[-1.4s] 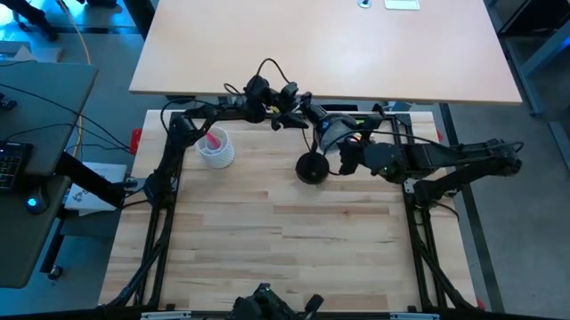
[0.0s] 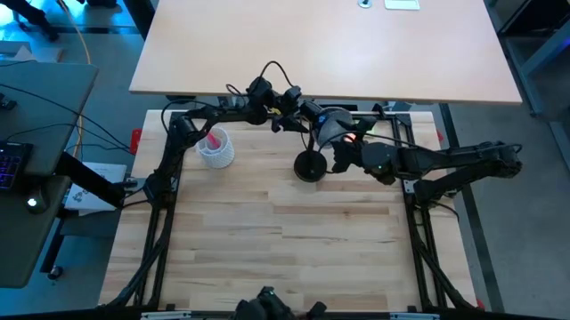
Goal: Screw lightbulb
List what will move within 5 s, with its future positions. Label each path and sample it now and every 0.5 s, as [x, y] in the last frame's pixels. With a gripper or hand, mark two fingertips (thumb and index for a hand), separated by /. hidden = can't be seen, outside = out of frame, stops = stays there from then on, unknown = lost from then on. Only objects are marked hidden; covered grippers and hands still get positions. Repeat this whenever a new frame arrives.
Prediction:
hand on the right: outside outside outside outside outside outside outside outside outside [486, 28]/[476, 26] [514, 89]/[500, 93]
robot's left gripper: [319, 125]/[309, 132] [312, 126]/[303, 131] [310, 103]/[302, 111] [317, 106]/[309, 114] [318, 113]/[308, 121] [320, 117]/[310, 125] [322, 121]/[311, 129] [323, 124]/[311, 133] [323, 126]/[311, 135] [315, 127]/[304, 134] [316, 132]/[303, 139]

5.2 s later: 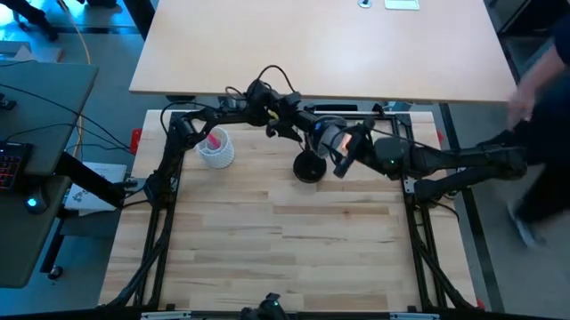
black desk lamp: [319, 148] [316, 135] [314, 123] [312, 110] [313, 116] [317, 123] [319, 130] [317, 139] [314, 140] stops
white lightbulb: [336, 138] [340, 139] [345, 140] [349, 140] [349, 141] [348, 142] [343, 143] [335, 145] [333, 142] stops
hand on the left: outside outside outside [254, 294]/[270, 303] [258, 302]/[275, 310] outside outside outside outside [246, 301]/[265, 311] [242, 291]/[260, 300]
robot's left gripper: [316, 135]/[303, 142] [314, 127]/[303, 130] [308, 118]/[299, 121] [308, 87]/[302, 92] [312, 96]/[305, 102] [318, 107]/[309, 113] [323, 126]/[311, 132] [319, 132]/[310, 137] [314, 132]/[306, 135] [305, 123]/[298, 126] [297, 96]/[293, 98]
robot's right gripper: [323, 142]/[332, 127] [331, 152]/[342, 137] [334, 152]/[345, 138] [344, 148]/[356, 134] [344, 148]/[356, 134] [343, 149]/[354, 135] [340, 153]/[351, 138] [334, 155]/[344, 140] [330, 151]/[340, 137] stops

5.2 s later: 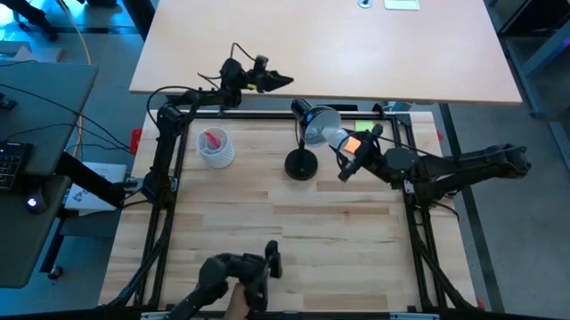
white lightbulb: [334, 137] [331, 130] [330, 125] [330, 122] [330, 120] [330, 121] [330, 114] stops
robot's left gripper: [294, 81]/[291, 82] [300, 94]/[292, 100] [301, 97]/[291, 106] [307, 93]/[304, 100] [300, 94]/[299, 101] [302, 110]/[301, 118] [298, 90]/[297, 96] [306, 104]/[304, 110] [310, 112]/[306, 118] [312, 116]/[307, 122] [313, 122]/[308, 128]
robot's right gripper: [329, 144]/[340, 130] [324, 130]/[334, 116] [322, 129]/[332, 115] [323, 128]/[334, 114] [324, 127]/[335, 114] [324, 128]/[336, 115] [324, 120]/[337, 107] [320, 118]/[332, 105] stops

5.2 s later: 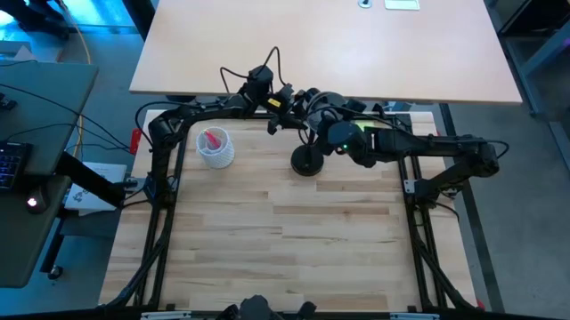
black desk lamp: [318, 132] [319, 131] [319, 130] [319, 130] [320, 130] [322, 130] [324, 130] [324, 130] [327, 132] [332, 135] [333, 136]
hand on the left: outside outside outside [233, 298]/[260, 308] [252, 288]/[275, 300] [262, 287]/[283, 302] [266, 293]/[287, 309] [268, 295]/[289, 311] stops
robot's left gripper: [313, 123]/[308, 128] [314, 130]/[308, 136] [313, 125]/[307, 131] [298, 95]/[295, 102] [309, 88]/[306, 94] [317, 94]/[313, 100] [318, 98]/[313, 103] [320, 98]/[315, 104] [321, 99]/[317, 105] stops
robot's right gripper: [321, 119]/[331, 105] [321, 116]/[331, 103] [327, 112]/[338, 98] [324, 113]/[335, 99] [323, 111]/[333, 97] [324, 110]/[334, 96] [323, 113]/[334, 100] [323, 105]/[338, 101] [321, 105]/[341, 102] [324, 107]/[345, 101] [322, 115]/[342, 104]

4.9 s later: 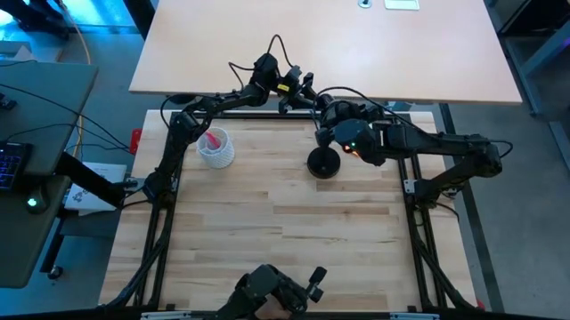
robot's right gripper: [322, 114]/[342, 104] [327, 109]/[349, 102] [326, 110]/[348, 101] [325, 118]/[343, 103] [320, 138]/[330, 117] [327, 139]/[338, 119] [338, 143]/[339, 123] [342, 131]/[340, 116] [345, 129]/[344, 112] [345, 126]/[346, 106] [343, 126]/[345, 105]

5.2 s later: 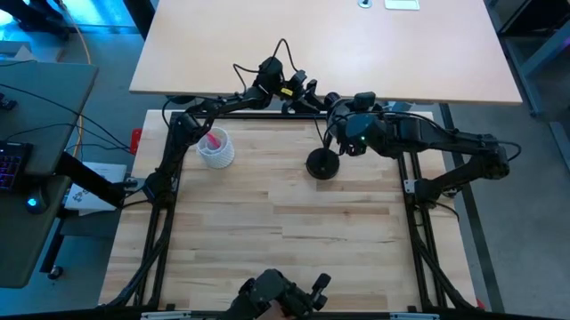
robot's left gripper: [325, 108]/[320, 113] [328, 111]/[323, 117] [329, 112]/[324, 118] [329, 112]/[323, 118] [331, 120]/[324, 126] [331, 118]/[325, 125] [332, 117]/[325, 123] [331, 112]/[325, 118] [326, 101]/[322, 107] [326, 97]/[324, 102] [329, 95]/[329, 101]
robot's right gripper: [344, 123]/[346, 105] [339, 119]/[351, 106] [335, 118]/[350, 110] [337, 115]/[352, 106] [337, 113]/[354, 106] [340, 108]/[357, 103] [340, 108]/[357, 100] [340, 138]/[350, 119] [343, 144]/[349, 124] [354, 135]/[353, 118] [353, 123]/[351, 106]

